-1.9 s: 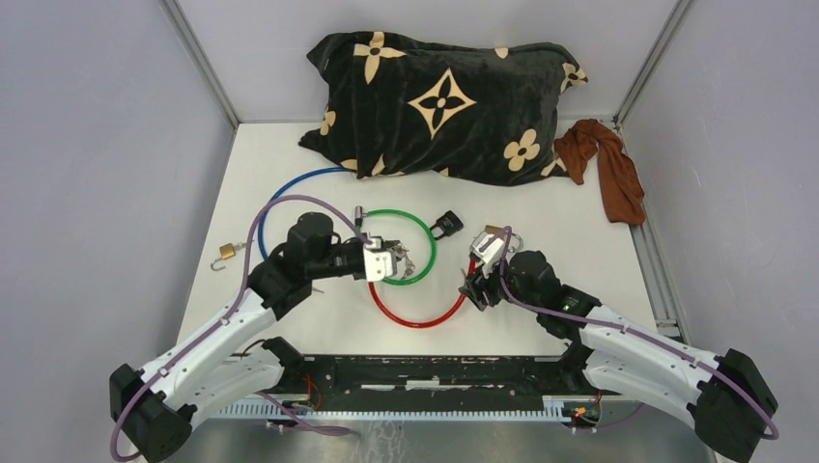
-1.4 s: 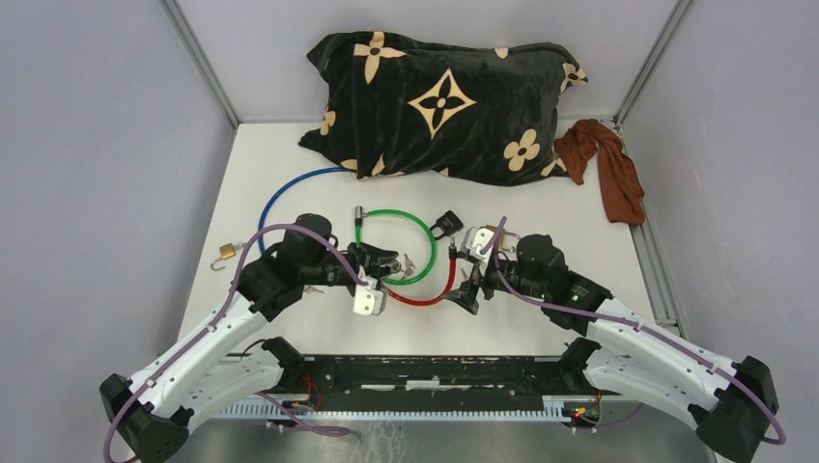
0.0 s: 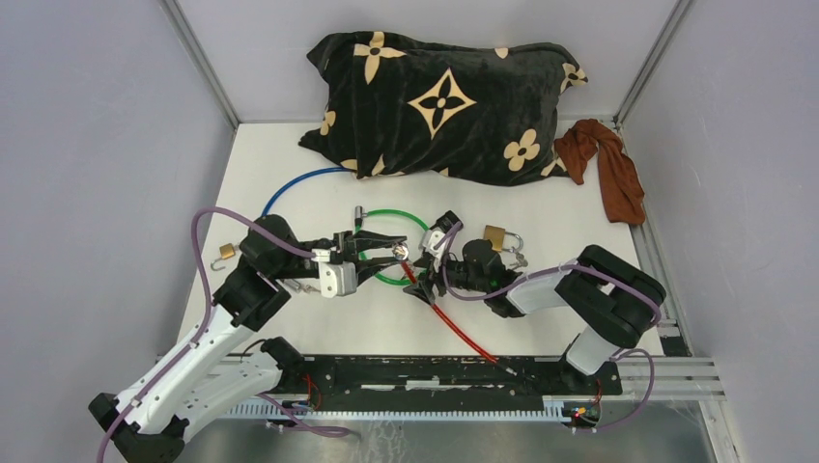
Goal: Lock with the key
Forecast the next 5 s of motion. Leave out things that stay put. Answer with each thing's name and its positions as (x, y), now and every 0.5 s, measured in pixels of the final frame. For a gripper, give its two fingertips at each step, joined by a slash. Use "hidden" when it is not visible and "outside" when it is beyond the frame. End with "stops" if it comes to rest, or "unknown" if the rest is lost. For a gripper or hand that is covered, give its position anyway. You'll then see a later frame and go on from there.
red cable lock: (454, 320) (448, 279) (445, 260) (445, 240) (442, 242) (433, 240) (429, 249) stops
silver keys of red lock: (403, 253) (402, 270) (375, 328) (382, 294) (388, 317) (379, 305) stops
robot's left gripper: (407, 245)/(408, 255) (397, 258)/(398, 269) (389, 273)/(385, 314) (380, 277)/(378, 316) (387, 248)/(400, 280) (400, 267)/(401, 269) (396, 265)/(397, 267) (390, 268)/(390, 269) stops
robot's right gripper: (404, 288)/(412, 265) (429, 248)/(431, 245) (469, 218)/(472, 216) (475, 197)/(478, 195) (458, 194)/(460, 190) (445, 201)/(446, 197) (454, 231)/(474, 204) (478, 239)/(501, 218) (479, 244)/(495, 229) (485, 253)/(501, 239) (493, 252)/(498, 247)

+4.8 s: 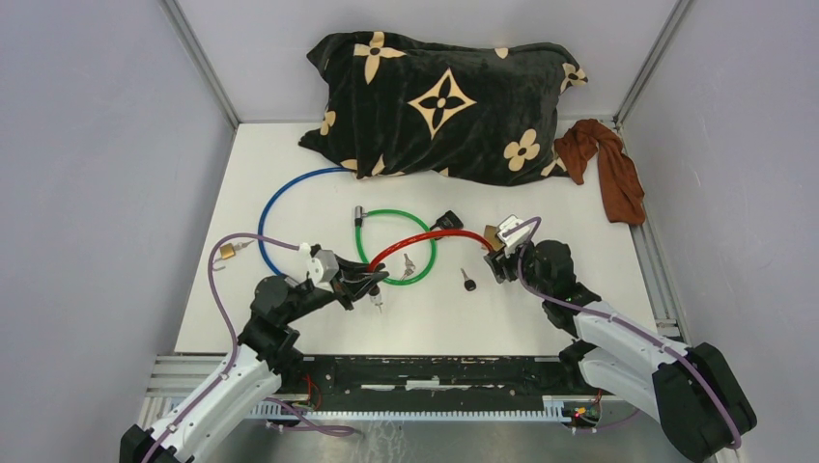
red cable lock: (433, 251) (433, 241) (435, 214) (447, 212) (454, 206) (454, 192) (411, 190) (354, 191) (311, 199) (295, 219) (280, 239)
silver keys of red lock: (377, 303) (379, 304) (387, 301) (411, 306) (425, 301) (421, 278) (400, 256) (375, 234) (355, 223) (346, 231) (337, 239)
robot's left gripper: (386, 267)/(387, 268) (385, 262)/(386, 264) (392, 257)/(395, 261) (392, 246)/(403, 267) (395, 252)/(407, 285) (402, 236)/(415, 251) (410, 242)/(417, 249) (393, 205)/(393, 205) (281, 236)/(281, 236) (284, 255)/(284, 255) (278, 251)/(278, 251)
robot's right gripper: (485, 255)/(503, 241) (493, 242)/(495, 240) (486, 190)/(489, 188) (483, 172)/(485, 170) (497, 156)/(500, 155) (495, 155)/(498, 154) (489, 155)/(492, 153) (451, 130)/(454, 128) (305, 171)/(307, 166) (301, 200)/(302, 195) (306, 201)/(308, 196)

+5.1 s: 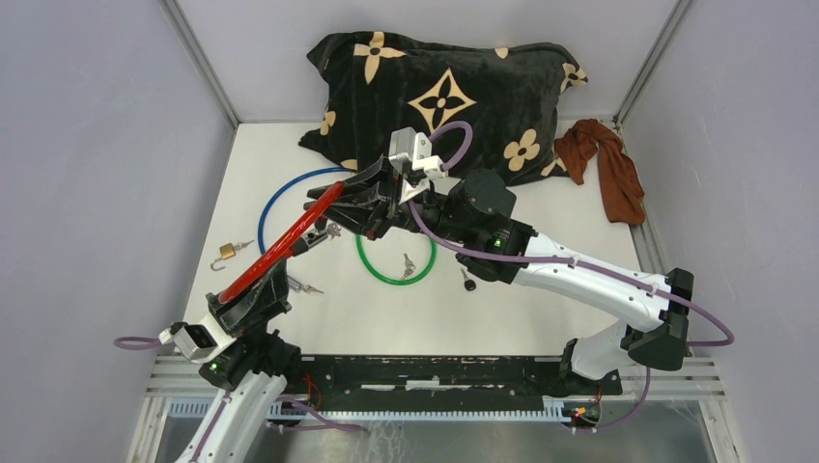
red cable lock: (279, 240) (275, 238) (267, 235) (255, 234) (249, 263) (257, 260) (255, 259) (253, 270) (253, 278) (245, 275) (235, 255)
silver keys of red lock: (333, 231) (331, 234) (328, 237) (316, 235) hidden hidden hidden (335, 248) hidden hidden (320, 240)
robot's left gripper: (278, 251)/(278, 251) (278, 251)/(278, 251) (263, 242)/(263, 242) (250, 241)/(250, 241) (256, 240)/(256, 240) (265, 236)/(265, 236) (266, 232)/(266, 232) (275, 230)/(281, 241) (276, 231)/(282, 246) (272, 240)/(273, 240) (269, 217)/(269, 217)
robot's right gripper: (306, 198)/(307, 193) (297, 203)/(298, 198) (288, 203)/(289, 199) (274, 202)/(275, 198) (284, 242)/(282, 206) (298, 243)/(290, 204) (302, 233)/(301, 229) (302, 243)/(300, 232) (298, 247)/(296, 236) (293, 253)/(290, 242) (288, 240)/(287, 221)

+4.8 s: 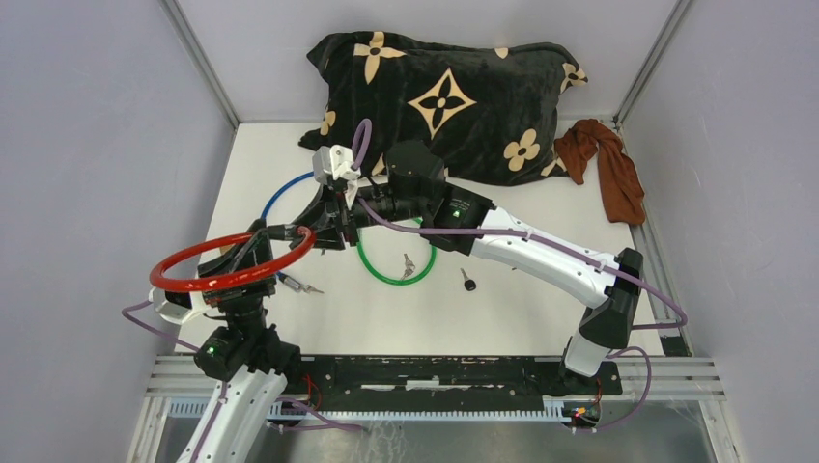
red cable lock: (232, 258) (241, 249) (244, 249) (243, 248) (244, 244) (245, 237) (251, 207) (263, 177) (260, 186) (257, 190) (253, 193)
silver keys of red lock: (320, 240) hidden (329, 226) (329, 227) (330, 230) (329, 226) (333, 219) stops
robot's left gripper: (266, 222)/(266, 222) (276, 213)/(276, 213) (276, 209)/(276, 209) (276, 208)/(276, 208) (277, 207)/(278, 207) (277, 206)/(277, 206) (284, 192)/(284, 192) (294, 190)/(294, 190) (292, 190)/(292, 190) (286, 190)/(286, 190) (284, 190)/(284, 190)
robot's right gripper: (289, 241)/(288, 230) (288, 250)/(287, 219) (314, 243)/(316, 205) (330, 234)/(332, 210) (327, 228)/(327, 222) (325, 229)/(325, 223) (327, 215)/(327, 215) (336, 212)/(336, 212) (335, 212)/(335, 212) (336, 219)/(340, 205) (334, 228)/(339, 203)

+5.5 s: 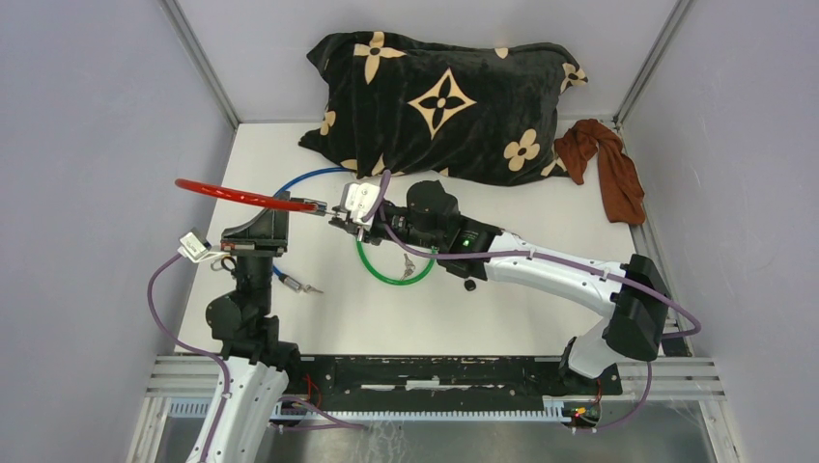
red cable lock: (250, 196) (244, 196) (247, 196) (248, 196) (246, 188) (250, 190) (253, 187) (253, 185) (276, 183) (303, 166) (376, 209)
silver keys of red lock: (334, 214) (330, 214) (331, 214) (333, 215) (330, 215) (332, 216) (334, 218) (333, 217) (363, 224) (421, 231) (455, 237)
robot's left gripper: (284, 190)/(284, 190) (282, 189)/(282, 189) (283, 189)/(283, 189) (283, 190)/(283, 190) (284, 191)/(284, 191) (283, 191)/(283, 191) (286, 193)/(286, 193) (285, 192)/(286, 192) (293, 195)/(293, 195) (298, 191)/(298, 191) (398, 238)/(398, 239)
robot's right gripper: (330, 220)/(332, 210) (328, 210)/(328, 210) (327, 233)/(336, 195) (312, 229)/(322, 181) (305, 194)/(305, 194) (305, 205)/(309, 188) (331, 224)/(338, 196) (326, 221)/(329, 210) (341, 216)/(341, 216) (438, 239)/(438, 239) (513, 202)/(513, 202)

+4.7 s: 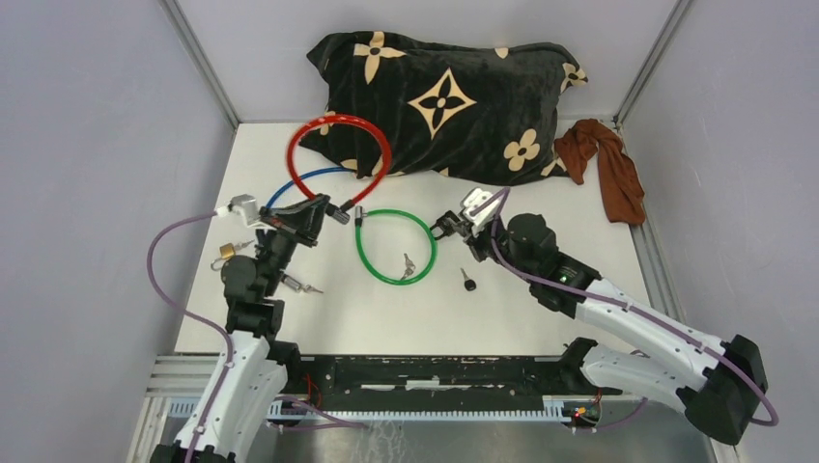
red cable lock: (339, 166) (408, 247) (463, 312) stops
silver keys of red lock: (443, 230) (465, 242) (482, 262) (471, 318) (468, 330) stops
blue cable lock: (292, 220) (292, 220) (292, 220) (292, 220) (292, 220) (292, 220) (292, 220) (291, 219) (287, 212) (283, 205) (310, 192)
robot's left gripper: (326, 194)/(326, 194) (431, 280)/(431, 281) (422, 289)/(441, 309) (399, 236)/(423, 257) (264, 222)/(298, 223) (253, 232)/(279, 231) (258, 248)/(281, 243) (270, 273)/(283, 268) (266, 256)/(266, 256) (245, 237)/(245, 237) (253, 221)/(253, 221)
robot's right gripper: (456, 224)/(456, 224) (537, 201)/(537, 201) (474, 270)/(474, 270) (462, 323)/(474, 309) (460, 278)/(486, 253) (460, 272)/(486, 246) (461, 270)/(488, 244) (464, 266)/(491, 240) (444, 265)/(466, 234) (363, 203)/(377, 169) (347, 191)/(360, 159)

